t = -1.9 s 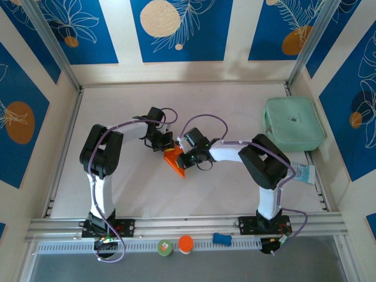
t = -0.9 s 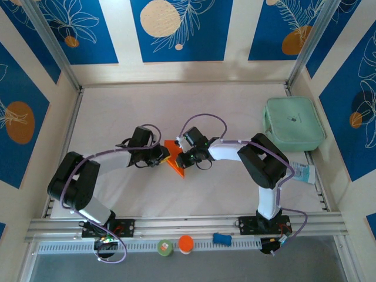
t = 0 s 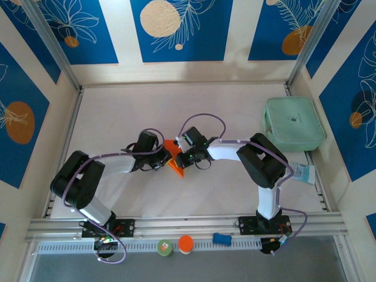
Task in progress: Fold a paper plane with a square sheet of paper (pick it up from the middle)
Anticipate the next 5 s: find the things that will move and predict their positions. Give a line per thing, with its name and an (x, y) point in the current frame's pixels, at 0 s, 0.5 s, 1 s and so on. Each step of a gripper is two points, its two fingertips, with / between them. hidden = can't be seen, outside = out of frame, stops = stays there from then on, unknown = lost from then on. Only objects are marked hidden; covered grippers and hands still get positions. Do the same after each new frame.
robot's right gripper: (178, 164)/(178, 164) (178, 164)/(178, 164) (178, 164)/(178, 164) (180, 157)/(184, 157) (176, 166)/(176, 166) (176, 172)/(177, 172) stops

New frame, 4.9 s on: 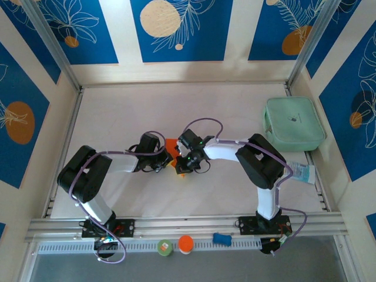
robot's left gripper: (172, 161)/(172, 161) (172, 161)/(172, 161) (172, 161)/(173, 161) (173, 161)/(173, 161) (172, 156)/(174, 155) (174, 164)/(175, 164) (176, 165)/(176, 165) (174, 166)/(174, 165) (169, 161)/(170, 160) (157, 152)/(158, 151) (168, 155)/(169, 154)

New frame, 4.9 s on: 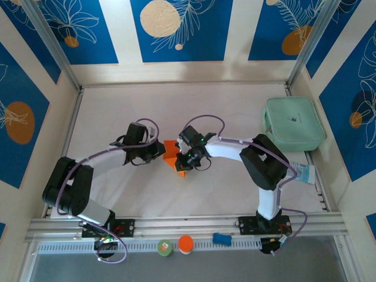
robot's left gripper: (165, 152)/(166, 151) (173, 161)/(174, 160) (173, 163)/(174, 163) (173, 163)/(175, 161) (158, 153)/(166, 146) (160, 161)/(164, 157) (163, 163)/(166, 160) (164, 163)/(167, 160) (167, 160)/(169, 157) (169, 157)/(169, 157) (170, 158)/(170, 158)
robot's right gripper: (178, 170)/(178, 170) (178, 168)/(178, 168) (181, 173)/(181, 173) (189, 179)/(189, 179) (180, 160)/(183, 160) (178, 161)/(181, 161) (180, 163)/(183, 163) (180, 163)/(183, 163) (180, 163)/(183, 163) (179, 161)/(185, 161) (185, 162)/(192, 159)

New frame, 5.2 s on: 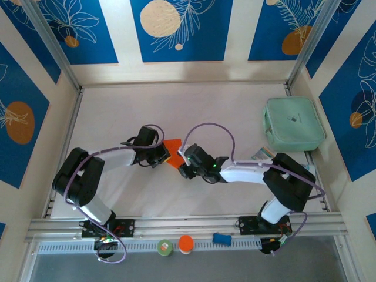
robot's left gripper: (169, 157)/(170, 157) (169, 157)/(169, 157) (167, 156)/(169, 155) (167, 154)/(167, 154) (167, 154)/(168, 153) (158, 155)/(161, 151) (167, 159)/(170, 155) stops
robot's right gripper: (182, 167)/(188, 163) (177, 168)/(181, 164) (177, 167)/(179, 165) (177, 165)/(181, 162) (178, 164)/(180, 162) (180, 160)/(180, 159) (179, 160)/(180, 160) (177, 164)/(181, 161) (180, 166)/(183, 164) (184, 164)/(184, 164) (184, 163)/(184, 163)

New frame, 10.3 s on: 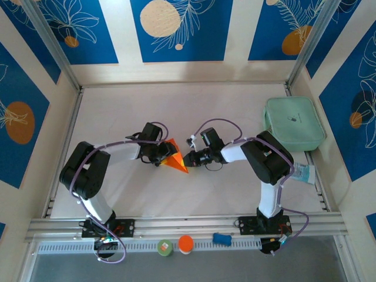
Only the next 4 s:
robot's left gripper: (167, 161)/(175, 154) (163, 154)/(171, 149) (175, 152)/(177, 150) stops

